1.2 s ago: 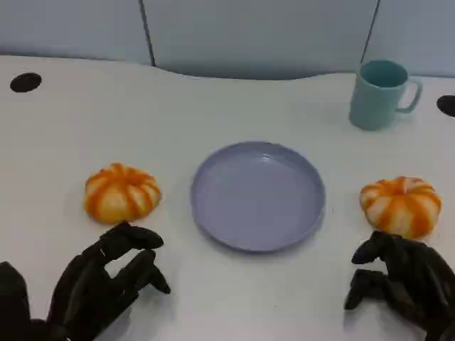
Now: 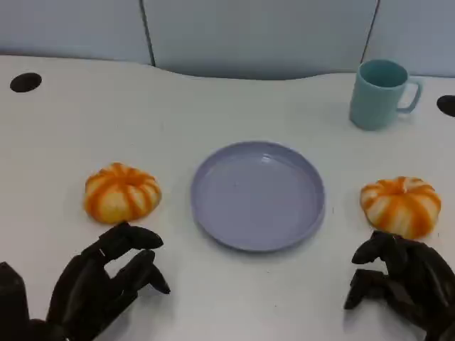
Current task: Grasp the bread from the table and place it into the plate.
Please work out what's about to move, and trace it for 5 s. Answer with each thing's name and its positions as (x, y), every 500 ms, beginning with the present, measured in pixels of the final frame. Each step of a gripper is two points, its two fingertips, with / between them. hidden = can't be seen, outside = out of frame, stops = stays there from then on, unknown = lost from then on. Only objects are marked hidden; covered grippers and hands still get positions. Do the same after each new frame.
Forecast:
orange striped round bread: (122, 193) (122, 193) (122, 193) (122, 193) (122, 193) (123, 194) (124, 194) (125, 194) (127, 199) (126, 183) (153, 154)
left black gripper: (152, 255)/(161, 242) (152, 261)/(164, 211) (152, 266)/(166, 179) (144, 255)/(167, 155) (129, 237)/(160, 149) (121, 229)/(154, 155) (120, 226)/(151, 166) (120, 224)/(149, 177) (122, 225)/(148, 186) (124, 210)/(146, 175) (152, 186)/(169, 150)
right black gripper: (353, 283)/(354, 261) (349, 283)/(351, 260) (346, 282)/(348, 260) (343, 282)/(346, 260) (343, 280)/(345, 258) (344, 282)/(346, 259) (345, 284)/(347, 262) stops

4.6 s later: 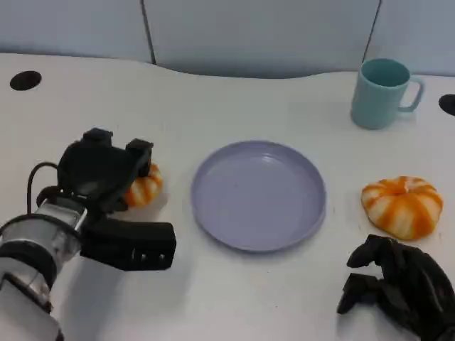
orange striped round bread: (126, 179) (160, 148) (191, 162) (222, 177) (245, 191) (239, 201) (236, 205) stops
left black gripper: (124, 206)/(145, 172) (159, 180)/(175, 144) (183, 191)/(207, 158) (208, 201)/(239, 173) (228, 208)/(267, 177) (229, 202)/(279, 142) (215, 198)/(260, 130) (192, 196)/(219, 134) (170, 194)/(179, 138) (158, 214)/(162, 176) (150, 240)/(151, 222)
right black gripper: (346, 288)/(349, 265) (345, 288)/(348, 265) (343, 290)/(346, 267) (341, 292)/(344, 269) stops

